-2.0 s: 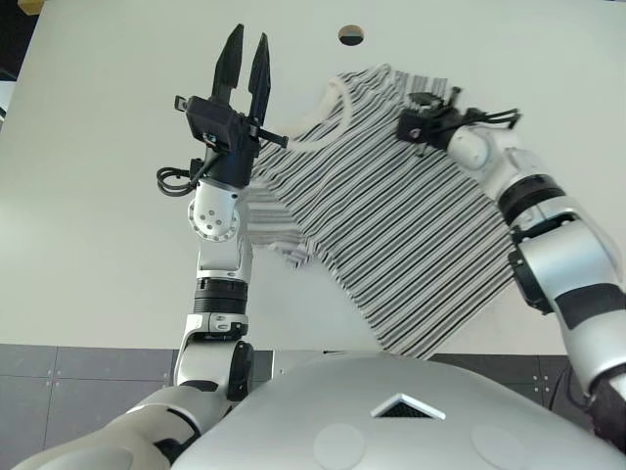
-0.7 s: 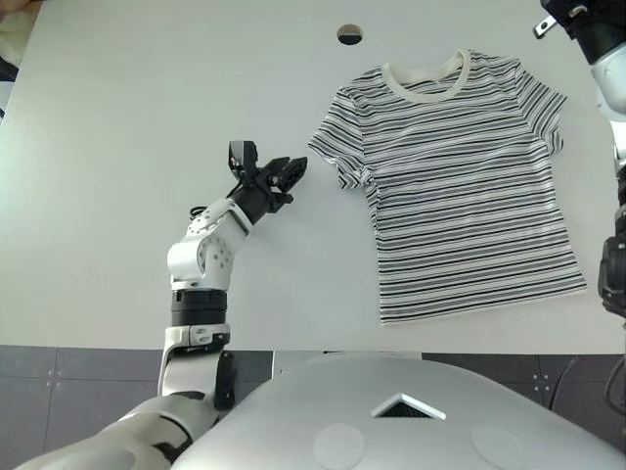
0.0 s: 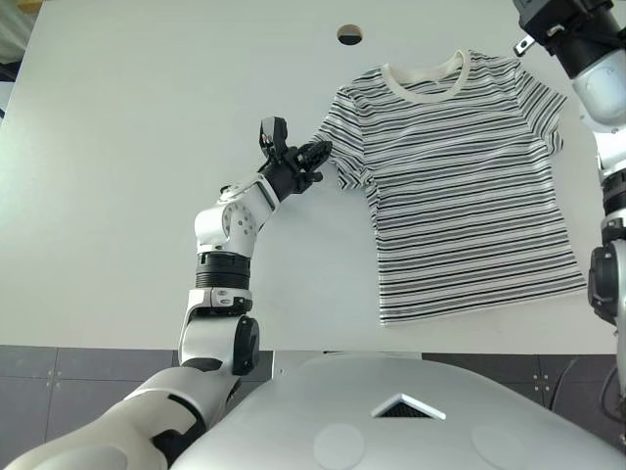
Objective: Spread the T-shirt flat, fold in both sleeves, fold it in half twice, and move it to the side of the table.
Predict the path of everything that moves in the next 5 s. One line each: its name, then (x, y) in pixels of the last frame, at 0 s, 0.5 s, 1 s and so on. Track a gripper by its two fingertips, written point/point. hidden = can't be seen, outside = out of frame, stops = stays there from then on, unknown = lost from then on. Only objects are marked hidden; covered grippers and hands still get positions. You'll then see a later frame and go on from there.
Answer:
black and white striped T-shirt: (457, 183) (457, 183) (419, 179) (363, 173) (361, 174) (365, 175) stops
left gripper: (324, 144)/(332, 143) (324, 146)/(328, 148) (276, 141)/(280, 143) (227, 120)/(231, 122) (259, 95)/(263, 97) (288, 99)/(293, 101) (291, 66)/(303, 62) (285, 56)/(295, 51) stops
right gripper: outside outside (492, 0)/(528, 0) (477, 0)/(512, 0) (474, 2)/(506, 0) (474, 21)/(499, 5) (448, 83)/(461, 75) (437, 113)/(444, 107) (433, 114)/(437, 110) (419, 103)/(423, 99) (431, 96)/(435, 92)

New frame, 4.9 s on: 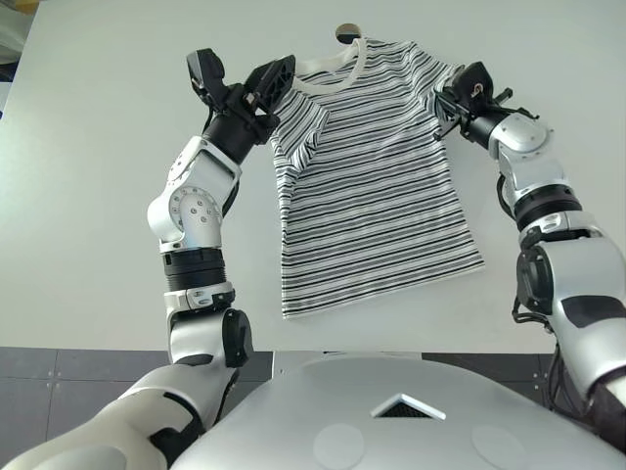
left gripper: (288, 59)/(294, 55) (287, 58)/(294, 54) (287, 58)/(294, 54) (286, 60)/(293, 56) (285, 64)/(294, 60) (285, 63)/(293, 59) (284, 62)/(292, 58) (250, 67)/(274, 77) (263, 207)/(279, 200) (303, 284)/(312, 259) (312, 287)/(314, 283)
right gripper: (433, 94)/(438, 90) (419, 105)/(424, 101) (406, 117)/(410, 112) (384, 139)/(387, 130) (399, 75)/(406, 60) (452, 112)/(459, 103) (408, 117)/(414, 109) (420, 60)/(428, 47) (467, 181)/(468, 166) (479, 254)/(477, 240) (465, 246)/(463, 242)

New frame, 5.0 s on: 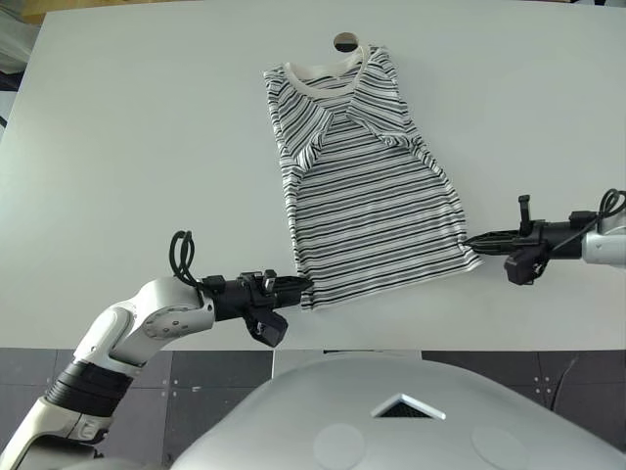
black and white striped T-shirt: (363, 186) (364, 203) (358, 189) (350, 168) (346, 162) (346, 162) (352, 173) (358, 185) (361, 192) stops
left gripper: (312, 287)/(314, 283) (316, 307)/(318, 303) (281, 199)/(285, 201) (250, 102)/(255, 108) (243, 111)/(254, 118) (302, 166)/(298, 148) (304, 145)/(300, 123) (306, 124)/(301, 99) (287, 195)/(283, 167) (308, 258)/(307, 228) (331, 264)/(329, 238)
right gripper: (465, 246)/(463, 242) (464, 281)/(462, 277) (455, 208)/(454, 201) (450, 123)/(449, 117) (443, 93)/(456, 83) (389, 132)/(393, 111) (401, 155)/(402, 130) (412, 178)/(411, 150) (447, 222)/(447, 190) (444, 233)/(441, 200) (424, 237)/(407, 211)

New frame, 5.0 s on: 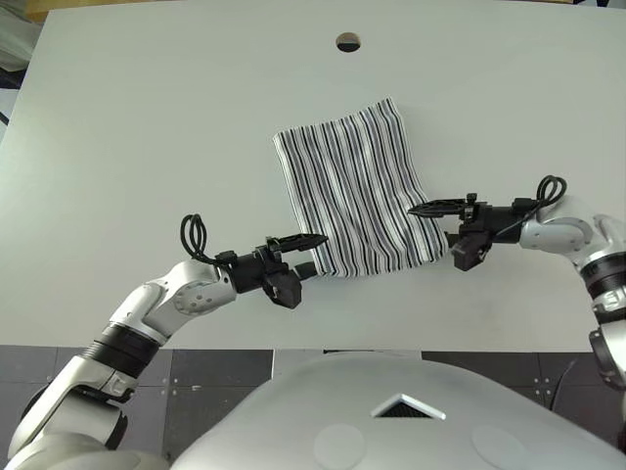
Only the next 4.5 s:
black and white striped T-shirt: (361, 195) (359, 193) (364, 247) (367, 227) (362, 217) (448, 192) (534, 168) (578, 160) (594, 163) (610, 166)
left gripper: (331, 264)/(329, 238) (331, 255)/(333, 246) (308, 311)/(311, 300) (291, 257)/(291, 243) (277, 196)/(282, 207) (260, 166)/(267, 175) (243, 137)/(252, 143) outside outside outside
right gripper: (424, 237)/(407, 211) (412, 234)/(405, 229) (445, 284)/(431, 272) (438, 245)/(428, 226) (409, 171)/(407, 190) (467, 170)/(466, 186) (525, 169)/(524, 182) outside outside outside

